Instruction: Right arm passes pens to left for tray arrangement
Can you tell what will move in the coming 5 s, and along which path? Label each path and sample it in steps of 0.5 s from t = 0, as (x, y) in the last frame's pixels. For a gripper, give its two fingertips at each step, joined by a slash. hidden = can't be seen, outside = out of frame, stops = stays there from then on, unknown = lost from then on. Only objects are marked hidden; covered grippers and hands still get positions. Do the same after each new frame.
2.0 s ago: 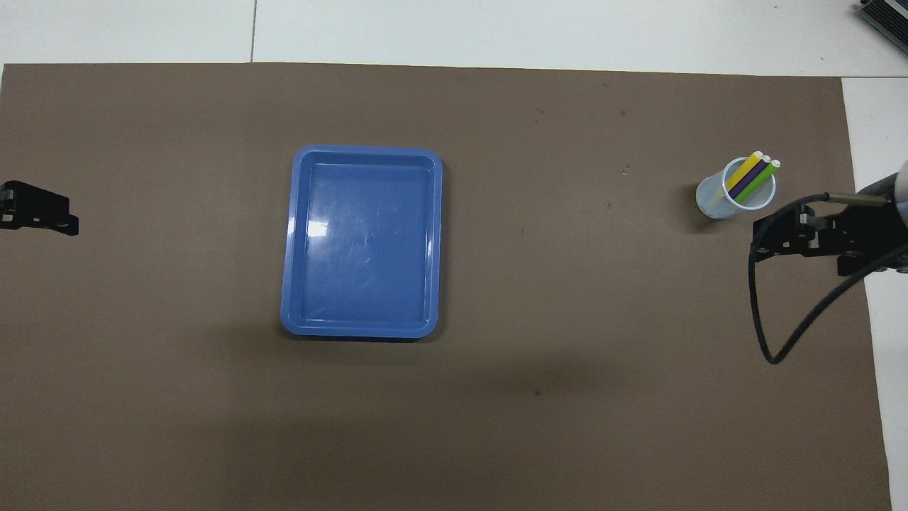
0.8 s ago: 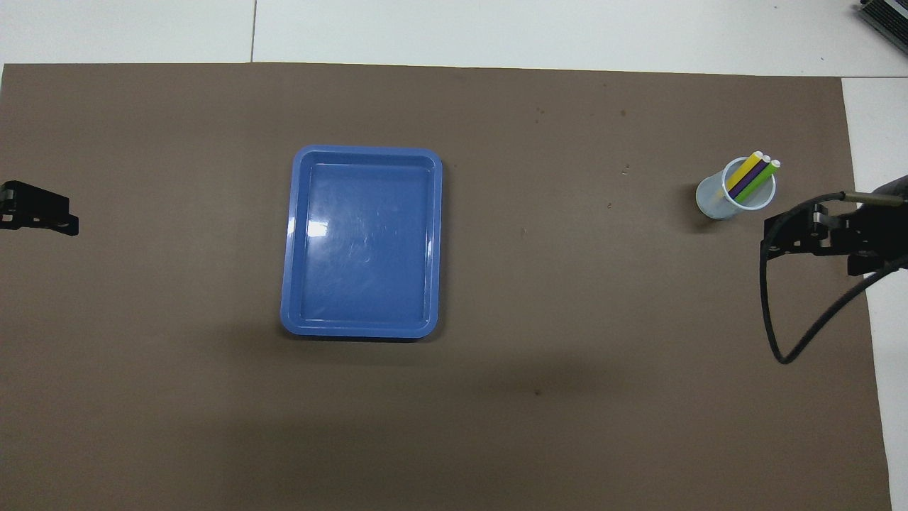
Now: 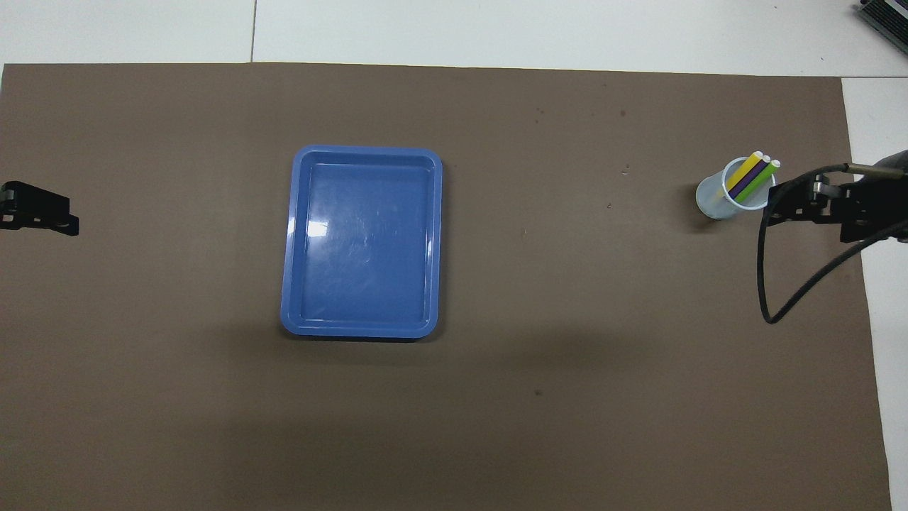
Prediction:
robot's right gripper: (842, 233)/(769, 217) (830, 181)/(765, 165) (813, 148)/(756, 141) (789, 127)/(741, 124) (777, 132)/(735, 131) (761, 145)/(723, 144) (762, 152)/(725, 151) (759, 160)/(727, 159) (756, 156)/(728, 155) (749, 157)/(739, 156) (759, 154)/(749, 153)

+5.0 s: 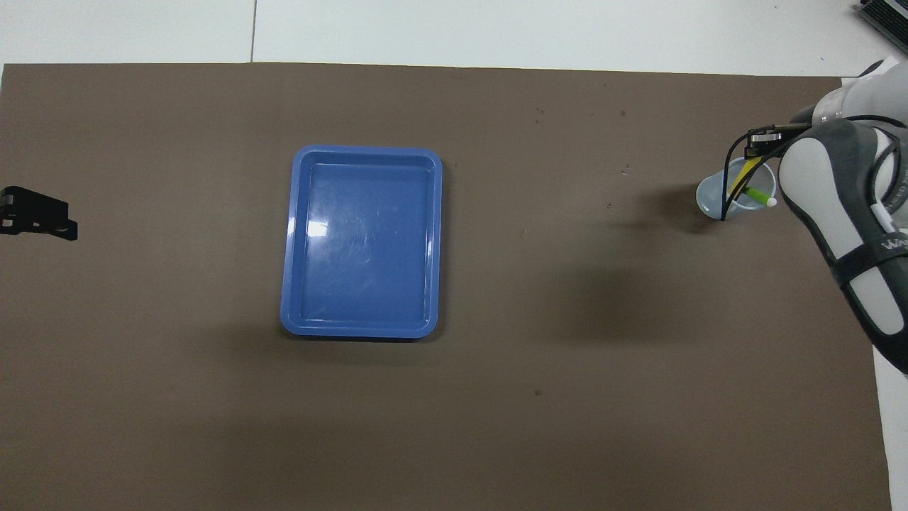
yellow pen: (743, 172) (766, 175) (701, 176) (594, 179) (485, 187) (419, 198) (395, 219) (380, 236) (371, 241) stops
robot's left gripper: (69, 231)/outside (69, 231)/outside (68, 231)/outside (79, 235)/(3, 255) (126, 234)/(61, 277) (187, 208)/(147, 273) (218, 185)/(212, 259) (264, 188)/(286, 254) (319, 213)/(345, 276) (328, 218)/(353, 278) (336, 232)/(350, 265)
robot's right gripper: (758, 154)/(748, 153) (791, 146)/(780, 145) (750, 147)/(738, 142) (622, 167)/(615, 157) (520, 185)/(517, 171) (454, 203)/(453, 188) (437, 221)/(435, 207) (423, 241)/(422, 227) (411, 246)/(410, 231) stops

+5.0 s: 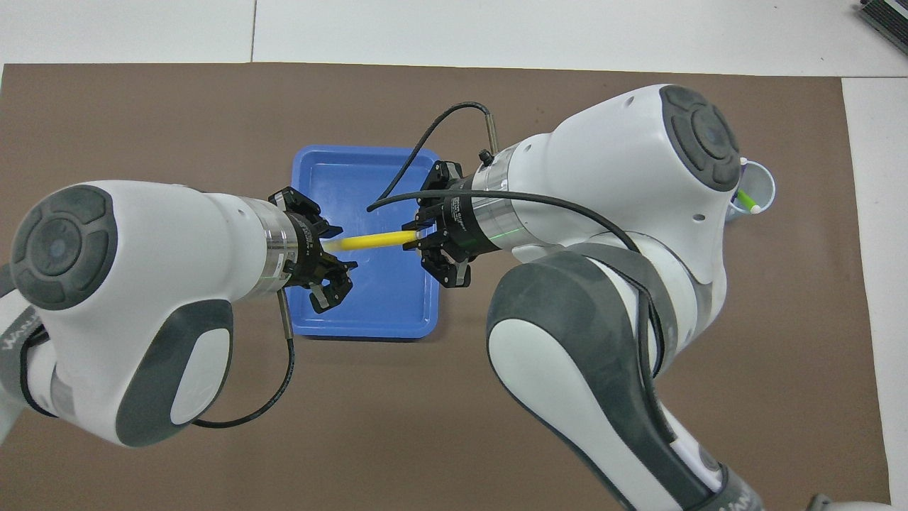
robot's left gripper: (336, 232)/(350, 265) (334, 237)/(347, 267) (327, 238)/(339, 267) (325, 241)/(334, 266) (318, 230)/(337, 281) (319, 231)/(339, 282) (321, 225)/(343, 275) (326, 232)/(342, 267) (332, 243)/(338, 258) stops
robot's right gripper: (410, 245)/(410, 231) (410, 246)/(409, 231) (409, 247)/(408, 232) (409, 248)/(407, 234) (410, 247)/(408, 233) (410, 247)/(409, 232) (410, 247)/(409, 232) (410, 247)/(409, 232) (410, 246)/(409, 231) (411, 254)/(409, 217) (418, 271)/(412, 198)

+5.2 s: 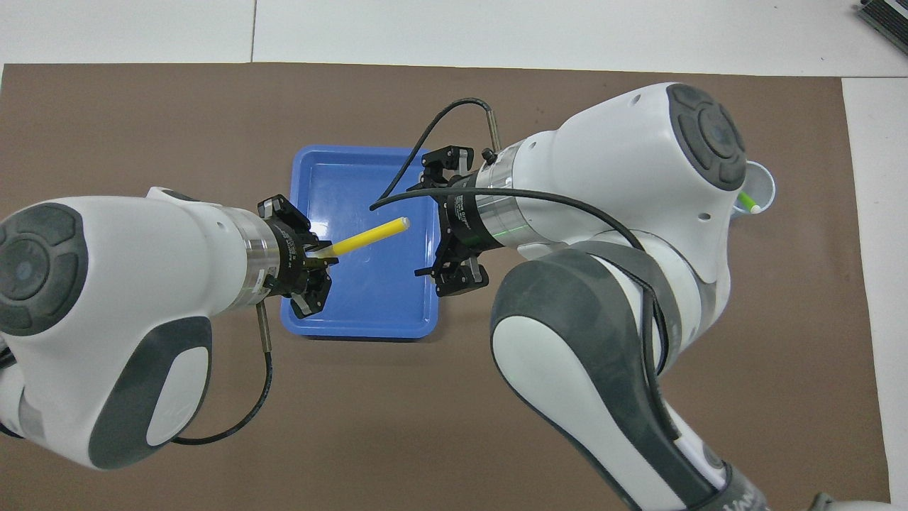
yellow pen: (362, 240) (330, 259) (327, 272) (333, 264) (335, 259) (343, 262) (348, 262) (355, 264) (365, 265) stops
robot's left gripper: (326, 246)/(331, 259) (297, 262)/(300, 275) (293, 273)/(295, 285) (304, 261)/(305, 273) (305, 255)/(305, 266) (316, 257)/(316, 267) (322, 257)/(322, 267) (325, 255)/(326, 265) (340, 261)/(341, 271) stops
robot's right gripper: (421, 269)/(414, 196) (470, 259)/(446, 193) (562, 247)/(514, 199) (644, 238)/(583, 209) (741, 217)/(674, 208) (767, 203)/(705, 199) (775, 194)/(723, 192) (773, 204)/(730, 203) (761, 205)/(741, 205) (764, 206)/(749, 206) (763, 207)/(752, 207)

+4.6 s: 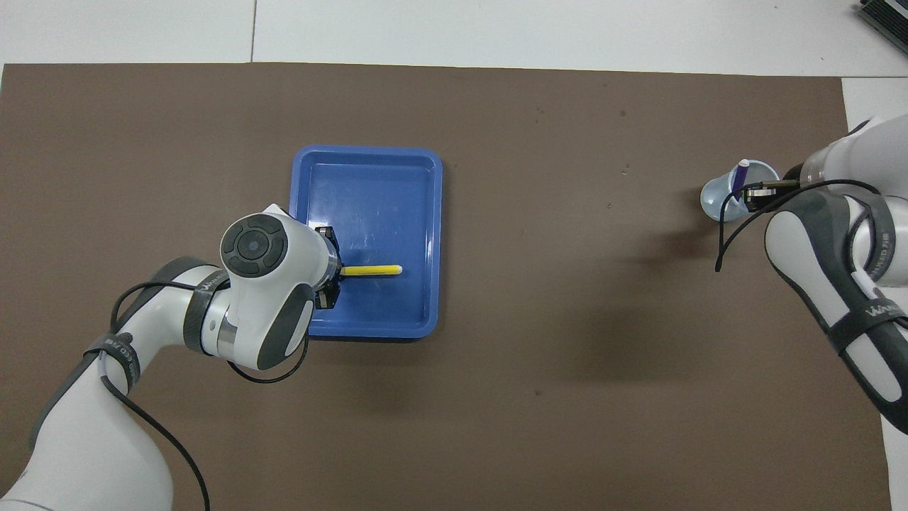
green pen: (746, 197) (747, 197) (766, 199) (774, 206) (716, 214) (640, 225) (588, 222) (547, 218) (525, 217) (516, 218) (512, 217)
robot's left gripper: (339, 266)/(339, 275) (339, 266)/(339, 276) (338, 254)/(338, 288) (336, 246)/(337, 295) (329, 233)/(330, 283) (335, 212)/(335, 266) (373, 210)/(370, 267) (429, 214)/(426, 275) (456, 211)/(462, 276) (472, 200)/(488, 265) (487, 207)/(502, 265)
robot's right gripper: (764, 207)/(751, 206) (763, 207)/(753, 207) (790, 212)/(778, 211) (800, 219)/(788, 217) (732, 225)/(722, 218) (653, 231)/(647, 220) (598, 230)/(594, 217) (573, 221)/(570, 206) (548, 219)/(545, 204) (538, 218)/(536, 203) (535, 218)/(533, 204)

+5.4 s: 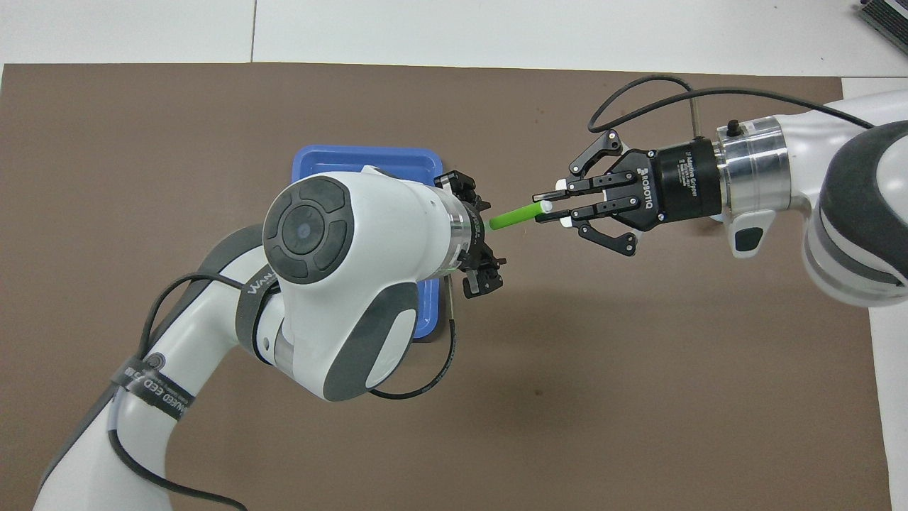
green pen: (512, 217) (508, 219) (506, 219) (506, 219) (490, 227) (423, 225) (374, 228) (358, 231) (354, 229) (347, 225) (340, 224)
robot's left gripper: (484, 208)/(499, 259) (483, 220)/(489, 237) (484, 223)/(488, 235) (484, 224)/(487, 235) (466, 231)/(469, 242) (400, 226)/(401, 237) (345, 226)/(345, 236) (337, 230)/(337, 240) (334, 223)/(335, 233) (330, 221)/(330, 230) (323, 222)/(323, 231)
robot's right gripper: (535, 218)/(533, 204) (531, 220)/(529, 206) (530, 220)/(528, 206) (537, 239)/(529, 185) (548, 247)/(538, 174) (577, 257)/(557, 190) (638, 251)/(596, 206) (722, 209)/(663, 192) (763, 171)/(704, 171) (786, 152)/(735, 159) (771, 153)/(730, 160)

